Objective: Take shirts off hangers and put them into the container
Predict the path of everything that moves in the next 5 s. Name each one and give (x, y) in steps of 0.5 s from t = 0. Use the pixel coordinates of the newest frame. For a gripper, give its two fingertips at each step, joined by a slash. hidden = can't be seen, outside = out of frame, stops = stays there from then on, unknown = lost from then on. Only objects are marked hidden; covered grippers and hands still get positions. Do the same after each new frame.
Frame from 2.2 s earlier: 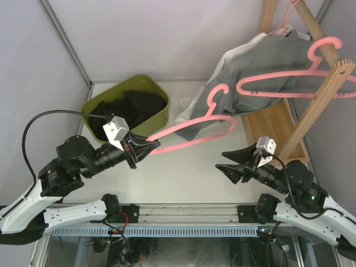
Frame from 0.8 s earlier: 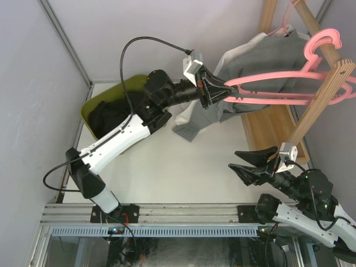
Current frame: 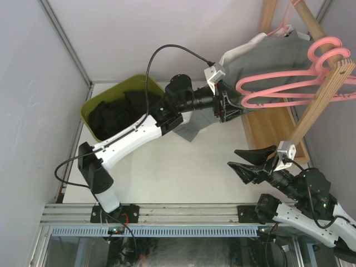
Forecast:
robot's left gripper: (242, 96)/(249, 111) (212, 83)/(223, 98) (224, 74)/(234, 82) (227, 65)/(238, 73) (227, 64)/(238, 72) (228, 61)/(238, 68) (234, 70)/(238, 72) (236, 72)/(239, 74) (239, 70)/(239, 70) (238, 58)/(238, 58) (236, 51)/(236, 51)
robot's right gripper: (229, 161)/(235, 150) (222, 158)/(229, 149) (213, 163)/(224, 152) (212, 167)/(223, 157) (213, 166)/(224, 156) (214, 166)/(225, 156) (218, 166)/(229, 156) stops

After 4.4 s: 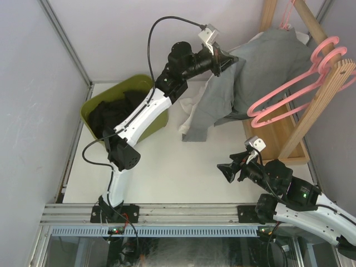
grey shirt: (255, 81) (251, 87) (250, 92) (252, 94) (253, 95) (252, 93) (250, 92) (233, 98) (210, 115) (205, 130) (207, 137)
thin pink wire hanger: (278, 48) (275, 56) (275, 62) (279, 66) (281, 66) (280, 63) (275, 60) (247, 71) (210, 97) (201, 120) (202, 132)
robot's left gripper: (238, 59)/(238, 59) (236, 50)/(236, 50) (227, 81)/(227, 81) (232, 84)/(236, 90) (240, 85)/(240, 85) (242, 72)/(242, 72) (236, 65)/(236, 65) (208, 83)/(208, 83) (173, 117)/(173, 117) (170, 142)/(170, 142) (178, 155)/(178, 155)
robot's right gripper: (218, 164)/(230, 156) (218, 164)/(229, 156) (217, 164)/(229, 156) (217, 164)/(229, 156) (217, 164)/(228, 156) (219, 164)/(230, 157) (219, 164)/(231, 157) (219, 163)/(230, 156) (207, 154)/(216, 148) (187, 141)/(199, 141) (185, 136)/(198, 139)

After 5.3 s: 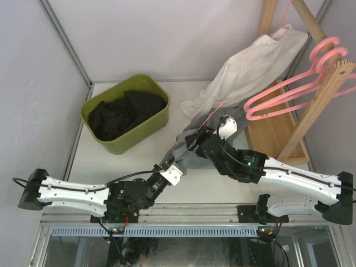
grey shirt: (207, 137) (208, 136) (210, 136) (213, 142) (211, 142) (217, 144) (235, 143) (251, 145) (235, 154) (216, 156) (202, 164)
thin pink wire hanger: (202, 135) (203, 134) (206, 133) (213, 135) (212, 135) (216, 127) (239, 121) (254, 120) (225, 127) (201, 129) (179, 141)
white shirt: (246, 77) (246, 77) (246, 78) (245, 79) (243, 80) (240, 84) (239, 92) (239, 98) (239, 96) (242, 93) (242, 92)
robot's left gripper: (179, 155)/(179, 155) (180, 156)/(180, 156) (178, 151)/(189, 163) (190, 163)/(195, 186) (165, 138)/(177, 152) (141, 131)/(157, 137) (141, 132)/(158, 138) (138, 133)/(155, 137) (130, 133)/(146, 134) (123, 134)/(139, 133) (131, 133)/(146, 137)
robot's right gripper: (187, 138)/(199, 142) (190, 137)/(194, 138) (197, 134)/(198, 134) (209, 142)/(210, 142) (211, 147)/(212, 146) (228, 141)/(228, 140) (235, 137)/(236, 136) (277, 132)/(277, 131) (230, 132)/(230, 131) (249, 118)/(249, 117) (195, 145)/(196, 144)

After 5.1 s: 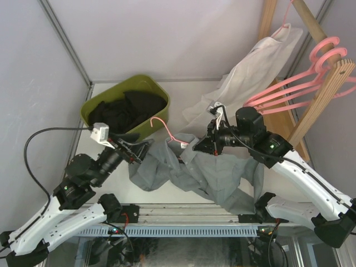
grey shirt: (200, 171) (200, 172) (199, 172) (199, 172) (197, 172) (192, 170) (188, 170) stops
thin pink wire hanger: (174, 150) (171, 151) (169, 151) (168, 152) (165, 152) (158, 151) (155, 151) stops
robot's left gripper: (141, 133)/(154, 139) (163, 136)/(170, 141) (168, 134)/(172, 137) (163, 132)/(166, 134) (170, 136)/(170, 136) (153, 132)/(153, 132) (155, 135)/(155, 135) (155, 135)/(155, 135) (151, 134)/(151, 134) (153, 136)/(153, 136) (153, 136)/(153, 136)
robot's right gripper: (193, 148)/(194, 147) (190, 150)/(191, 149) (190, 151)/(190, 150) (190, 151)/(190, 151) (189, 152)/(190, 152) (192, 151)/(198, 144) (179, 153)/(188, 145) (180, 144)/(187, 141) (193, 138)/(198, 136) (194, 149)/(203, 141) (198, 150)/(198, 149)

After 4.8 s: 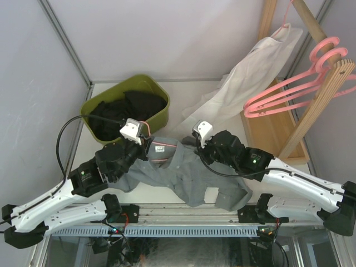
thin pink wire hanger: (155, 152) (149, 152) (146, 152) (146, 152) (146, 153) (145, 152) (143, 152) (146, 154) (146, 150) (148, 152) (155, 155)
robot's left gripper: (153, 136)/(153, 136) (152, 137)/(152, 137) (142, 137)/(142, 137) (145, 138)/(145, 138) (144, 139)/(144, 139) (139, 139)/(139, 139) (137, 138)/(137, 138) (145, 143)/(145, 143) (144, 139)/(144, 139) (146, 139)/(146, 139) (155, 147)/(155, 147)
robot's right gripper: (196, 149)/(197, 148) (201, 146)/(202, 145) (213, 139)/(214, 139) (193, 150)/(201, 142) (199, 144)/(203, 141) (201, 145)/(202, 145) (205, 142)/(205, 142) (207, 143)/(212, 141) (196, 142)/(206, 138) (191, 142)/(193, 141) (206, 135)/(207, 135)

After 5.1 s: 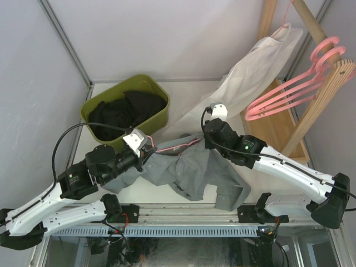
grey shirt: (184, 167) (182, 168) (181, 168) (180, 168) (178, 170) (176, 172) (174, 174) stops
thin pink wire hanger: (157, 156) (152, 155) (149, 154) (145, 152) (148, 153) (152, 156) (157, 159) (163, 161) (180, 153) (198, 121) (200, 103)
robot's left gripper: (157, 148)/(157, 148) (150, 144)/(150, 144) (145, 141)/(145, 141) (145, 139)/(145, 139) (141, 136)/(141, 136) (140, 136)/(140, 136) (160, 147)/(160, 147) (163, 150)/(163, 150) (149, 138)/(163, 153) (150, 134)/(163, 148) (178, 145)/(191, 162)
robot's right gripper: (207, 135)/(208, 134) (204, 137)/(205, 137) (201, 142)/(202, 141) (204, 143)/(210, 141) (205, 146)/(211, 141) (208, 152)/(215, 142) (196, 156)/(200, 142) (178, 168)/(180, 160) (193, 158)/(193, 157) (206, 135)/(207, 134) (201, 116)/(201, 116)

